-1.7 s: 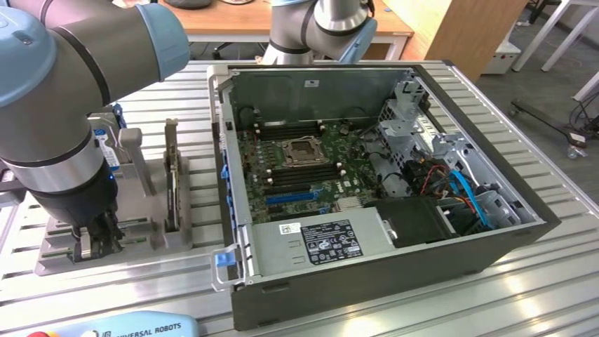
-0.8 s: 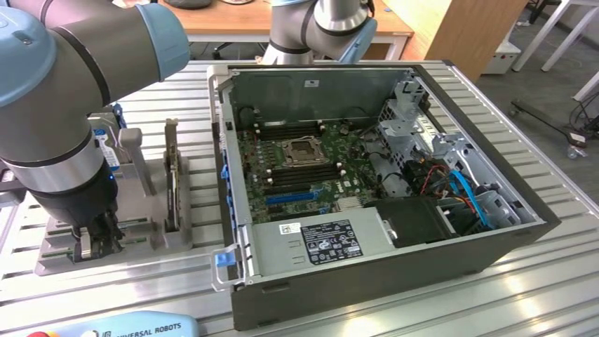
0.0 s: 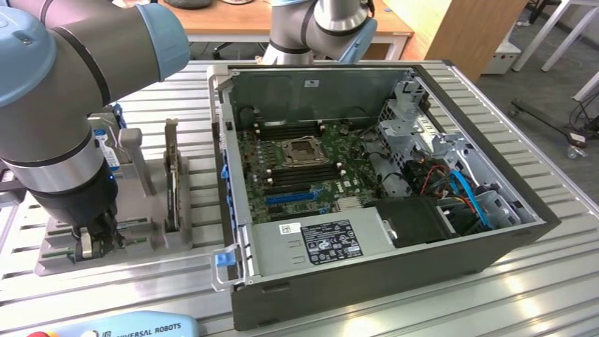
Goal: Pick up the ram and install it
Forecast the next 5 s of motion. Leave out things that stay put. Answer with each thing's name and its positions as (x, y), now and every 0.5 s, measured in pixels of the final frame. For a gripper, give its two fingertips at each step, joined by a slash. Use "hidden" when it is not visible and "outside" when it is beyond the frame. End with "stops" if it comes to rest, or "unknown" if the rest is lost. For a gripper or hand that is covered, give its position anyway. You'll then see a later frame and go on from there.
green RAM stick: (96, 250) (96, 250) (96, 250) (96, 250) (96, 249) (95, 248) (93, 246) (91, 243) (88, 240) (85, 236) (83, 233)
gripper: (113, 245)/(113, 247) (113, 245)/(113, 246) (113, 245)/(113, 246) (113, 245)/(113, 246) (112, 244)/(112, 245) (111, 242)/(111, 243) (110, 240)/(110, 241) (109, 238)/(108, 239) (107, 235)/(107, 236) (105, 231)/(105, 232) (103, 228)/(102, 229)

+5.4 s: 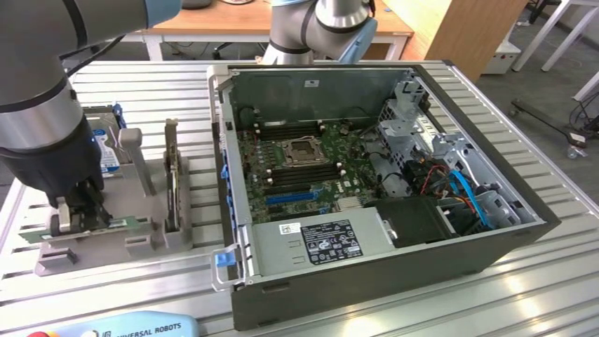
green RAM stick: (81, 229) (76, 225) (72, 219) (66, 213) (62, 208) (56, 202) (50, 196) (45, 189) (39, 183) (34, 176) (28, 170)
gripper: (100, 225)/(100, 226) (97, 220)/(97, 221) (94, 214)/(94, 216) (90, 208)/(90, 210) (86, 202)/(86, 203) (83, 196)/(82, 197) (79, 190)/(79, 192) (75, 184)/(75, 186) (71, 178)/(71, 179) (67, 171)/(67, 172) (62, 164)/(62, 165)

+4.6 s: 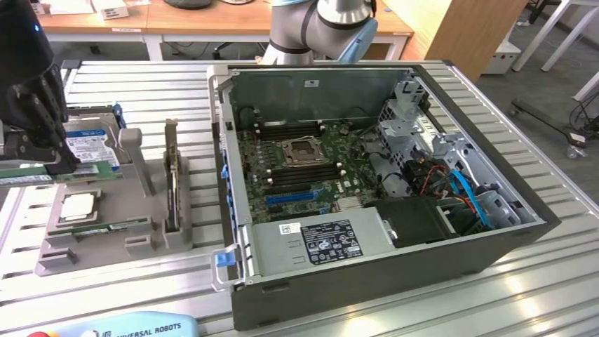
green RAM stick: (33, 175) (27, 169) (22, 162) (23, 160) (27, 158) (30, 157) (40, 155) (61, 154) (84, 153) (108, 152) (131, 150)
gripper: (66, 170)/(66, 171) (62, 163)/(61, 164) (58, 156)/(57, 157) (55, 152)/(54, 153) (55, 152)/(54, 153) (60, 151)/(59, 153) (73, 151)/(73, 152) (91, 149)/(91, 150) (114, 148)/(114, 149) (137, 146)/(137, 147) (159, 144)/(159, 145)

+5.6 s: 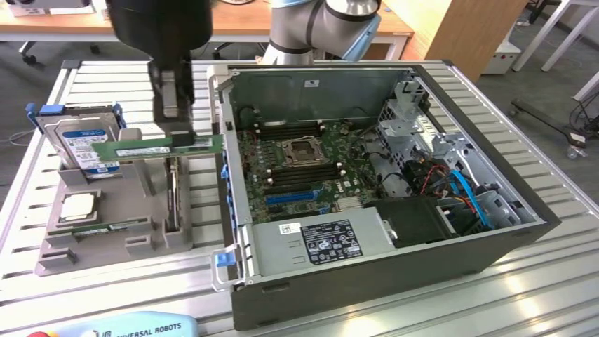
green RAM stick: (159, 148) (179, 147) (199, 145) (218, 144) (236, 142) (253, 141) (269, 139) (285, 138) (299, 137) (312, 136) (324, 135)
gripper: (184, 142)/(184, 144) (204, 141)/(204, 142) (223, 140)/(223, 141) (240, 138)/(240, 139) (257, 137)/(257, 138) (274, 136)/(274, 137) (290, 135)/(290, 136) (305, 133)/(305, 134) (319, 132)/(319, 133) (332, 131)/(332, 132) (344, 130)/(345, 131)

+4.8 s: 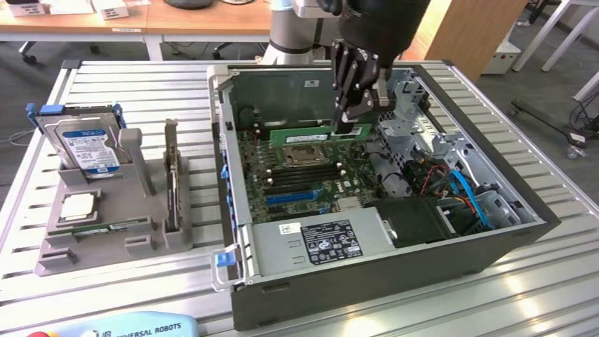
green RAM stick: (320, 136) (330, 135) (336, 134) (336, 134) (336, 134) (335, 132) (334, 131) (333, 128) (331, 124) (329, 119) (326, 115)
gripper: (339, 131)/(340, 132) (351, 130)/(351, 131) (355, 130)/(355, 131) (355, 129)/(355, 130) (355, 129)/(355, 130) (355, 129)/(355, 130) (354, 128)/(354, 129) (352, 124)/(352, 125) (349, 119)/(349, 120) (346, 115)/(347, 116) (344, 110)/(344, 111)

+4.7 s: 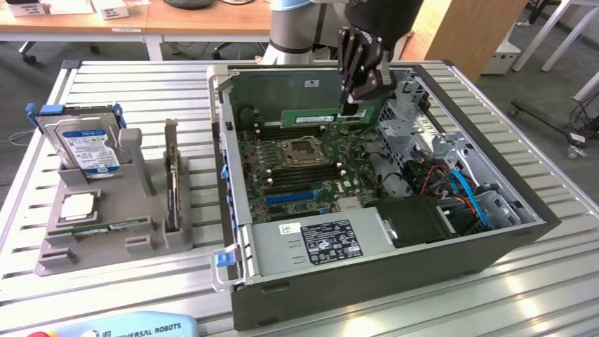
green RAM stick: (328, 117) (326, 113) (323, 109) (322, 106) (321, 103) (319, 100) stops
gripper: (345, 113)/(346, 114) (343, 108)/(343, 109) (341, 105)/(341, 106) (340, 102)/(340, 102) (338, 99)/(339, 99) (337, 96)/(337, 97) stops

